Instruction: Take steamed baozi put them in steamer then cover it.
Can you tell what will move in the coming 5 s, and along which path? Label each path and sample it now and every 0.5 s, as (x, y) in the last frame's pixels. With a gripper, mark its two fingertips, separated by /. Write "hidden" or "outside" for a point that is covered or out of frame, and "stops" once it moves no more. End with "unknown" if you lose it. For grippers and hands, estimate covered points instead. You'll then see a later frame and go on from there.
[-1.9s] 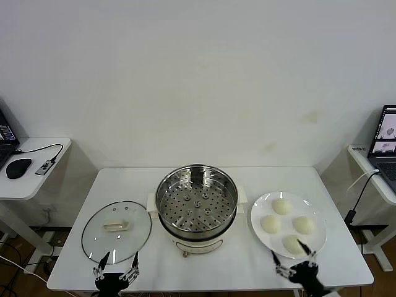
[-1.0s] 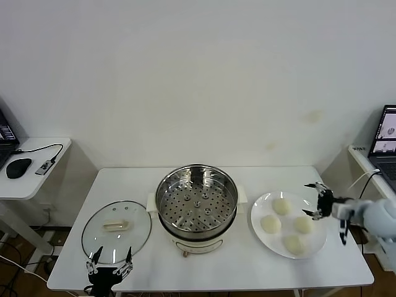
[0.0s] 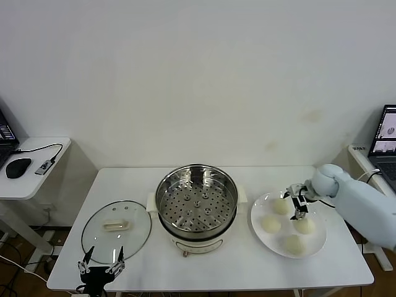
white baozi: (282, 206) (282, 206) (282, 206) (279, 191) (253, 165) (215, 163) (196, 177) (194, 183) stops
robot's left gripper: (94, 246)/(123, 246) (94, 246)/(122, 246) (94, 246)/(123, 247) (95, 244)/(124, 245) (92, 241)/(121, 242) (88, 241)/(117, 241) (88, 241)/(117, 241) (87, 239)/(117, 240) (87, 236)/(117, 237) (91, 230)/(121, 233) (89, 231)/(119, 233)
robot's right gripper: (285, 199)/(291, 219) (283, 197)/(288, 215) (284, 200)/(287, 213) (280, 178)/(283, 192) (241, 148)/(247, 163) (199, 162)/(211, 173) (189, 177)/(204, 184) (185, 181)/(204, 187) (199, 164)/(218, 178) (258, 172)/(272, 194) (277, 198)/(286, 221)

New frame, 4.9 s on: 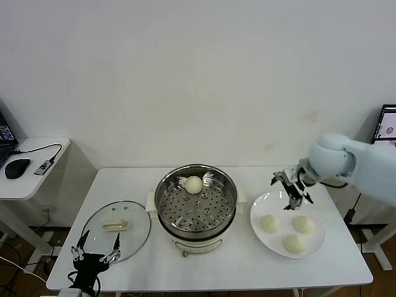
white baozi: (270, 224) (270, 224) (270, 224) (270, 223) (273, 210) (254, 180) (206, 179) (181, 195) (175, 200) stops
robot's left gripper: (90, 230)/(120, 233) (86, 234)/(116, 236) (85, 235)/(115, 237) (82, 234)/(113, 235) (82, 231)/(113, 233) (86, 230)/(116, 232) (84, 230)/(114, 231) (80, 231)/(110, 231) (78, 231)/(109, 232) (78, 229)/(109, 230) (84, 232)/(115, 233)
robot's right gripper: (276, 194)/(286, 217) (279, 209)/(287, 231) (272, 213)/(279, 235) (271, 216)/(275, 231) (276, 201)/(280, 216) (245, 164)/(248, 181) (199, 174)/(200, 191) (179, 191)/(181, 207) (176, 188)/(178, 210) (211, 175)/(218, 199) (270, 191)/(280, 215)

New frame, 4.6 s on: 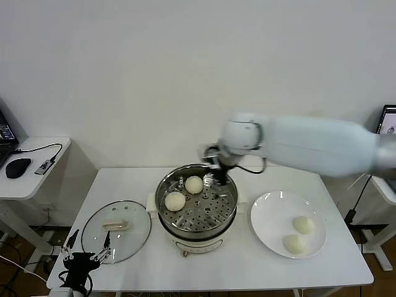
white baozi: (295, 244) (295, 244) (295, 244) (295, 244) (295, 243) (293, 229) (274, 194) (233, 182) (203, 198) (195, 214) (195, 219)
robot's left gripper: (80, 229)/(110, 230) (85, 233)/(115, 235) (83, 238)/(114, 239) (79, 239)/(110, 240) (78, 238)/(109, 239) (77, 236)/(108, 237) (78, 233)/(109, 235) (72, 233)/(104, 234) (66, 232)/(98, 232) (62, 233)/(95, 232) (62, 232)/(94, 231)
robot's right gripper: (224, 176)/(232, 199) (277, 197)/(288, 221) (292, 226)/(303, 250) (294, 233)/(304, 256) (294, 236)/(300, 253) (294, 223)/(299, 239) (272, 176)/(276, 192) (221, 173)/(229, 189) (192, 199)/(206, 211) (188, 215)/(205, 223) (187, 198)/(210, 209)

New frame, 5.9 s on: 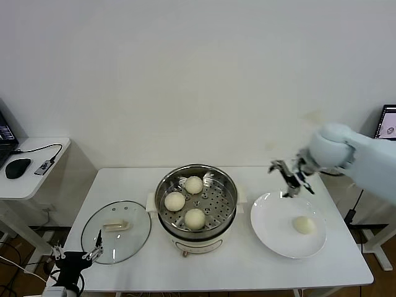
white baozi: (304, 225) (304, 225) (304, 225) (304, 224) (304, 224) (303, 214) (267, 176) (226, 180) (215, 188) (211, 197) (212, 198)
robot's right gripper: (280, 178)/(290, 201) (306, 202)/(313, 225) (312, 211)/(316, 234) (307, 215)/(310, 234) (307, 218)/(309, 232) (304, 205)/(306, 218) (262, 168)/(264, 183) (225, 173)/(226, 188) (215, 186)/(216, 201) (216, 189)/(217, 205) (217, 180)/(218, 204)

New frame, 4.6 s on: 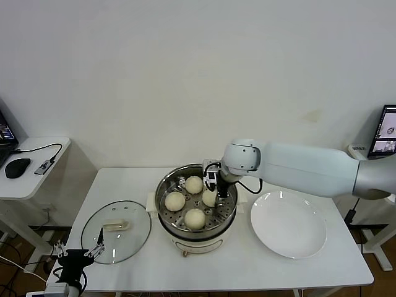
glass lid with cream handle: (116, 232) (116, 232) (116, 232) (116, 232) (116, 232) (116, 232) (116, 232) (116, 232) (116, 231) (114, 228) (102, 220)
robot's left gripper: (72, 226)/(103, 227) (74, 225)/(104, 226) (77, 224)/(107, 225) (81, 225)/(111, 226) (71, 221)/(100, 227) (87, 218)/(100, 232) (104, 214)/(111, 229) (111, 207)/(116, 222) (112, 201)/(117, 216) (113, 205)/(115, 212) (110, 208)/(111, 209)
robot's right gripper: (216, 187)/(217, 206) (218, 179)/(218, 203) (218, 164)/(208, 186) (249, 151)/(228, 165) (313, 185)/(286, 190) (336, 215)/(307, 216) (335, 228)/(307, 228) (330, 232)/(302, 232) (327, 234)/(299, 234) (323, 234)/(296, 234) (321, 235)/(294, 235)

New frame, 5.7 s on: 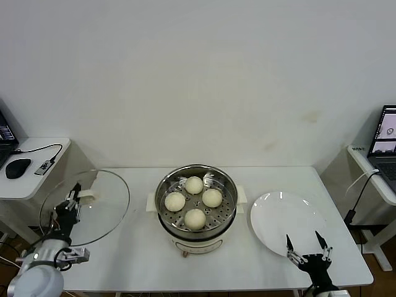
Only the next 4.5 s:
glass lid with cream handle: (85, 207) (118, 197) (157, 193) (187, 192) (196, 196) stops
robot's left gripper: (80, 182)/(81, 184) (120, 167)/(121, 169) (159, 162)/(160, 164) (188, 166)/(188, 167) (196, 170)/(197, 171) (196, 171)/(196, 172) (196, 173)/(196, 174) (196, 172)/(197, 179) (184, 174)/(190, 192) (141, 197)/(165, 212)
robot's right gripper: (315, 232)/(288, 234) (309, 232)/(282, 235) (310, 235)/(283, 236) (312, 236)/(285, 238) (313, 237)/(286, 239) (312, 237)/(285, 239) (311, 238)/(284, 240) (310, 238)/(283, 240) (308, 238)/(281, 241) (298, 237)/(272, 242)

